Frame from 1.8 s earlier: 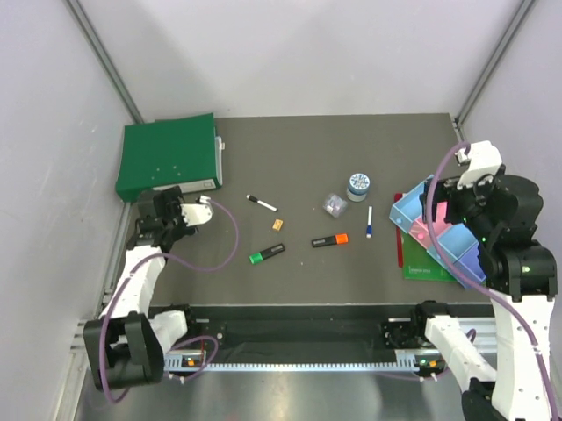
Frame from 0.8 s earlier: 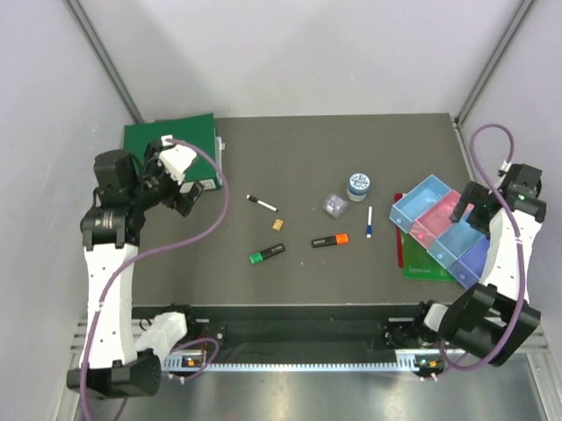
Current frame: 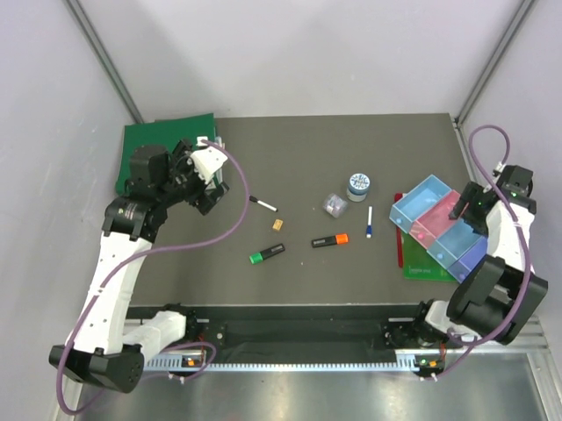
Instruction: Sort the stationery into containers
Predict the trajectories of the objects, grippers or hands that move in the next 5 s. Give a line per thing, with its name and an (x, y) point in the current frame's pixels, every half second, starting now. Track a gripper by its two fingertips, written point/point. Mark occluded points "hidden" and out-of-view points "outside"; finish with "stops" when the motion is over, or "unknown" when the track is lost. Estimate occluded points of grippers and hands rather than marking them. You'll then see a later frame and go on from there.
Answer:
blue and pink compartment organizer: (445, 231) (445, 231) (443, 226) (438, 212) (434, 184) (427, 167) (399, 156) (366, 151) (337, 153) (320, 154) (320, 155)
robot's left gripper: (199, 163)/(222, 191) (192, 166)/(217, 193) (189, 168)/(214, 195) (187, 173)/(211, 201) (182, 183)/(207, 210) (180, 188)/(204, 214) (180, 191)/(204, 217) (182, 195)/(206, 221) (182, 198)/(207, 223) (181, 204)/(206, 229) (182, 205)/(207, 230)
robot's right gripper: (452, 218)/(474, 230) (445, 217)/(459, 223) (450, 224)/(452, 225) (446, 209)/(447, 210) (441, 178)/(442, 179) (431, 162)/(432, 162) (399, 149)/(400, 149) (362, 145)/(363, 145) (333, 147)/(334, 147) (315, 150)/(316, 149) (300, 159)/(320, 152)

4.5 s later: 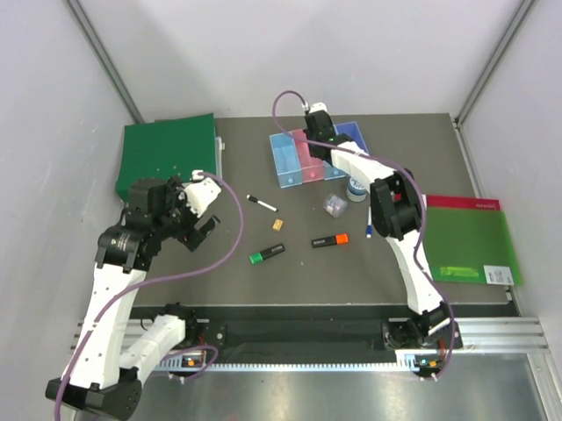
green folder: (458, 245) (456, 236) (454, 227) (452, 218) (449, 209) (447, 200) (445, 191) (442, 182) (440, 173) (438, 164) (436, 155)
red folder: (451, 233) (449, 225) (447, 216) (445, 207) (443, 199) (440, 190) (438, 181) (436, 173) (434, 164) (432, 156) (429, 147)
robot's left gripper: (181, 204)/(206, 229) (182, 205)/(207, 231) (177, 196)/(203, 223) (187, 200)/(211, 228) (188, 193)/(212, 221) (187, 193)/(211, 221) (186, 192)/(209, 220) (185, 185)/(209, 214) (181, 182)/(205, 211) (172, 178)/(197, 206) (171, 178)/(196, 207)
robot's right gripper: (317, 149)/(318, 149) (300, 160)/(319, 153) (340, 138)/(368, 128) (407, 218)/(432, 206) (427, 264)/(437, 251) (444, 281)/(454, 259) (454, 283)/(461, 258) (462, 270)/(470, 245) (457, 237)/(467, 214) (445, 189)/(458, 168) (439, 184)/(455, 162)

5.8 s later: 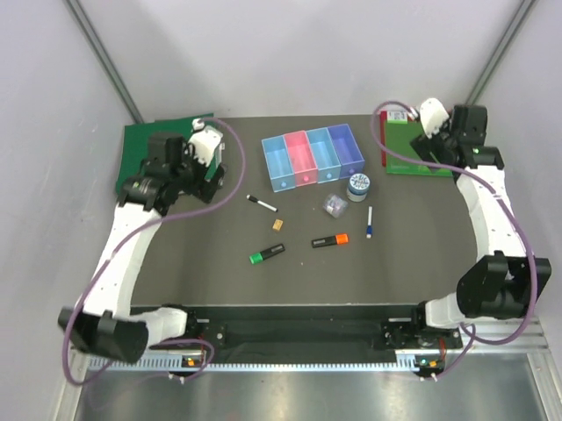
robot's left gripper: (186, 168)/(215, 186) (232, 151)/(258, 166) (240, 150)/(266, 163) (243, 156)/(268, 169) (246, 152)/(270, 165) (249, 155)/(272, 168) (248, 159)/(271, 172) (247, 160)/(270, 173) (244, 147)/(269, 161) (220, 152)/(247, 169) (206, 165)/(231, 187)
robot's right gripper: (431, 157)/(456, 139) (379, 149)/(393, 140) (368, 153)/(384, 144) (352, 152)/(366, 144) (349, 155)/(361, 148) (350, 159)/(359, 153) (353, 175)/(362, 171) (349, 175)/(365, 166) (349, 162)/(369, 150) (361, 190)/(386, 173) (359, 201)/(382, 184)

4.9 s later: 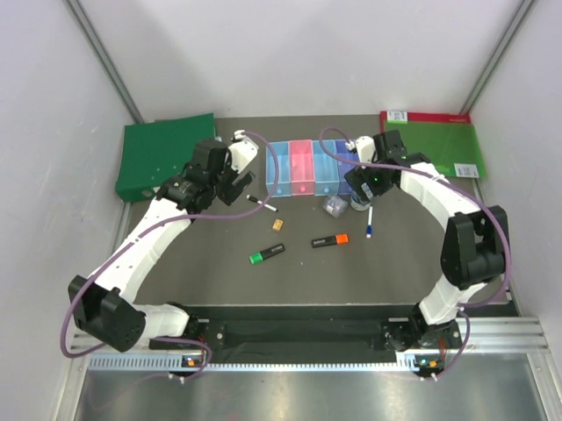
round blue and white tub: (362, 196) (362, 196) (362, 196) (364, 197) (370, 189) (365, 167) (354, 155) (349, 156) stops
robot's right gripper: (359, 200)/(383, 183) (355, 202)/(378, 187) (353, 201)/(370, 189) (357, 201)/(372, 190) (363, 190)/(379, 178) (357, 164)/(374, 151) (346, 156)/(361, 145) (341, 159)/(356, 148) (340, 153)/(355, 142) (340, 152)/(355, 141) (338, 152)/(358, 138)

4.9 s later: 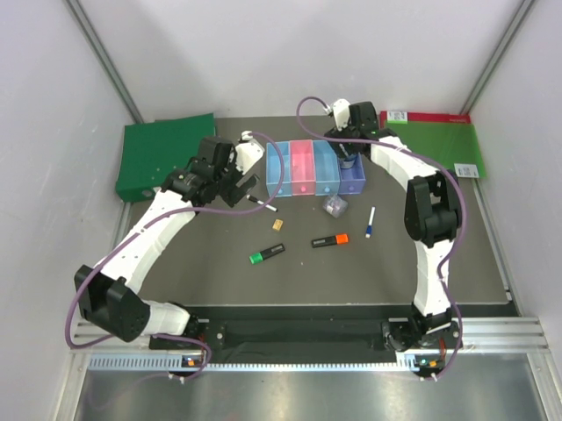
robot's left gripper: (213, 168)/(236, 191) (217, 169)/(238, 193) (243, 210)/(261, 230) (264, 213)/(284, 227) (269, 218)/(282, 226) (277, 223)/(277, 224) (305, 172)/(307, 174) (341, 178)/(343, 181) (349, 163)/(352, 166) (347, 166)/(349, 169) (342, 172)/(344, 175)
robot's right gripper: (338, 152)/(357, 138) (342, 151)/(363, 137) (383, 139)/(412, 122) (390, 159)/(419, 141) (390, 159)/(418, 141) (390, 154)/(419, 137) (404, 160)/(433, 145) (441, 157)/(474, 148) (443, 158)/(475, 150) (441, 157)/(473, 151) (438, 158)/(470, 151)

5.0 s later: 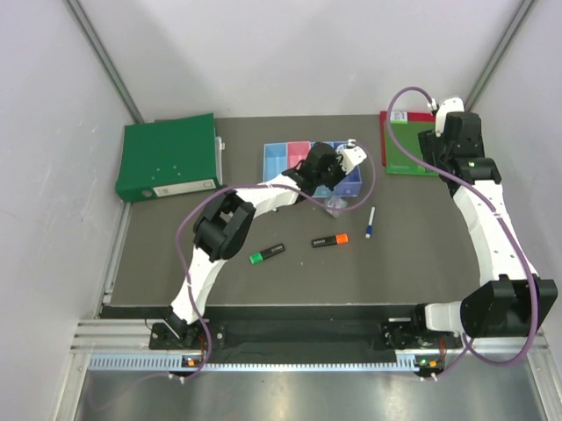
white marker with blue cap: (371, 222) (371, 222) (371, 222) (371, 222) (370, 222) (371, 220) (386, 215) (388, 191) (373, 152) (371, 150) (368, 149)
robot's left gripper: (342, 172)/(344, 175) (335, 152)/(352, 174) (307, 150)/(322, 177) (247, 205)/(258, 235) (242, 209)/(250, 240) (241, 209)/(249, 240) (237, 207)/(244, 237) (242, 191)/(240, 219) (252, 180)/(245, 202) (254, 182)/(244, 201) (256, 195)/(247, 212)
robot's right gripper: (438, 158)/(470, 152) (436, 159)/(469, 153) (412, 181)/(440, 170) (385, 218)/(406, 207) (370, 226)/(389, 216) (368, 222)/(373, 220) (380, 222)/(381, 222) (392, 174)/(393, 174) (370, 147)/(371, 147) stops

